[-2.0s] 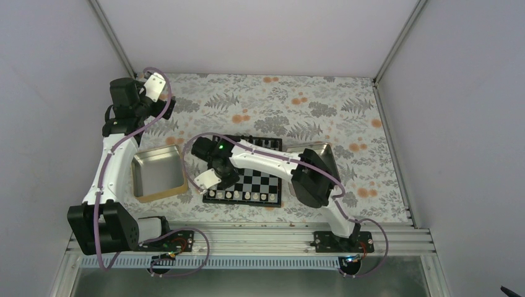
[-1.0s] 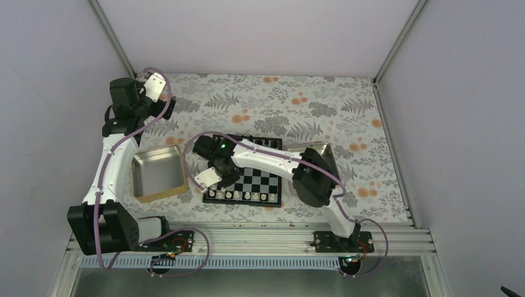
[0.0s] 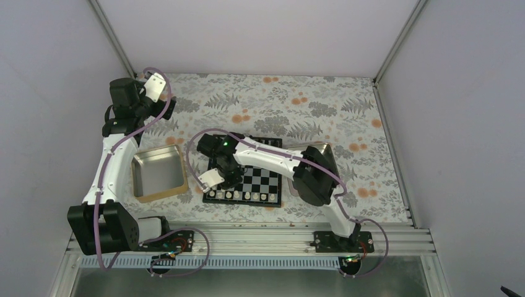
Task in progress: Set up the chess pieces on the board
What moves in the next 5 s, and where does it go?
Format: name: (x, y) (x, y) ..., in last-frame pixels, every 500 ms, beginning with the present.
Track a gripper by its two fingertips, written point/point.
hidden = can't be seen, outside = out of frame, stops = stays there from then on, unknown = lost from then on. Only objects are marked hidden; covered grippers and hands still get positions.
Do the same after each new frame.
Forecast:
robot's right gripper: (225, 189)/(222, 184) (223, 189)/(220, 184) (224, 190)/(221, 186) (223, 189)/(222, 188) (223, 185)/(222, 183) (223, 185)/(222, 184) (222, 186)/(219, 181) (213, 180)/(210, 174) (213, 185)/(210, 179) (215, 188)/(212, 183) (214, 187)/(212, 184)

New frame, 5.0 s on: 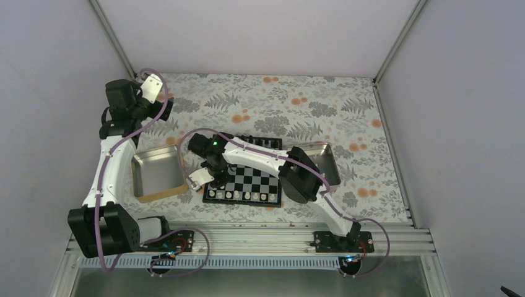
robot's right gripper: (214, 187)/(212, 184) (213, 186)/(212, 185) (212, 186)/(211, 183) (215, 183)/(212, 177) (282, 143)/(281, 136) (296, 164)/(296, 158) (292, 166)/(292, 159) (291, 167)/(291, 161) (291, 165)/(291, 163) (277, 150)/(276, 148) (236, 173)/(235, 171)

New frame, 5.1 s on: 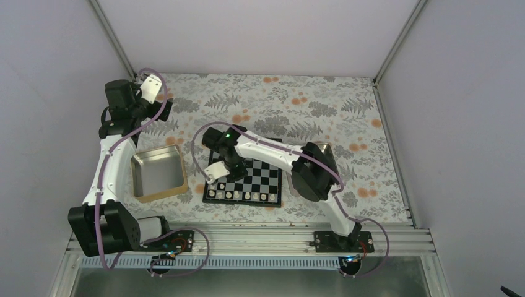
robot's right gripper: (234, 179)/(233, 177) (230, 186)/(229, 184) (230, 187)/(228, 185) (231, 187)/(228, 182) (270, 151)/(269, 143) (309, 159)/(310, 152) (314, 155)/(315, 149) (316, 157)/(317, 152) (315, 156)/(316, 154) (310, 146)/(310, 144) (253, 157)/(252, 155)

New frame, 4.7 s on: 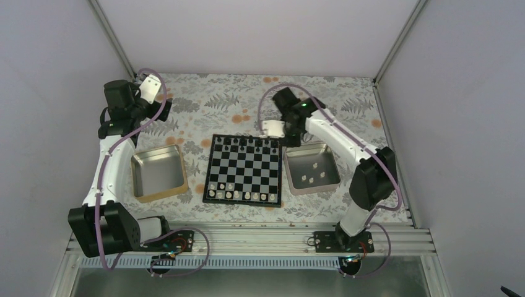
robot's right gripper: (284, 141)/(284, 139) (245, 173)/(244, 172) (239, 185)/(239, 183) (240, 187)/(239, 185) (243, 183)/(240, 177) (308, 144)/(310, 134) (315, 164)/(317, 156) (314, 164)/(316, 156) (316, 166)/(317, 159) (316, 164)/(316, 162) (280, 150)/(280, 148)

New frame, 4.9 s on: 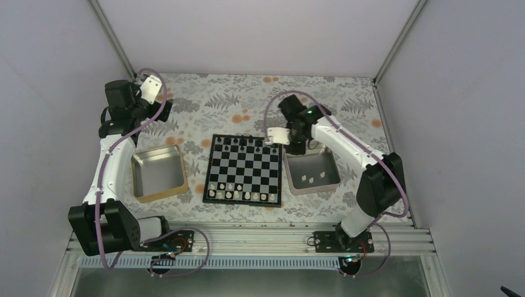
robot's right gripper: (288, 149)/(289, 147) (253, 177)/(252, 175) (247, 185)/(246, 182) (246, 187)/(245, 185) (248, 189)/(246, 185) (264, 176)/(262, 169) (308, 162)/(309, 154) (304, 177)/(306, 168) (303, 179)/(304, 170) (303, 179)/(304, 174) (302, 163)/(302, 161)

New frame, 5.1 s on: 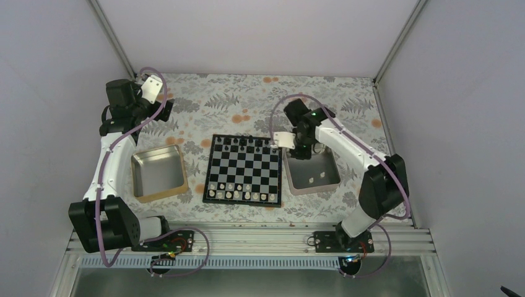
robot's right gripper: (294, 155)/(295, 153) (259, 176)/(258, 174) (256, 189)/(255, 187) (254, 189)/(253, 187) (256, 190)/(254, 185) (260, 182)/(258, 176) (297, 163)/(297, 155) (322, 170)/(324, 162) (323, 172)/(325, 164) (324, 176)/(326, 169) (324, 172)/(325, 170)

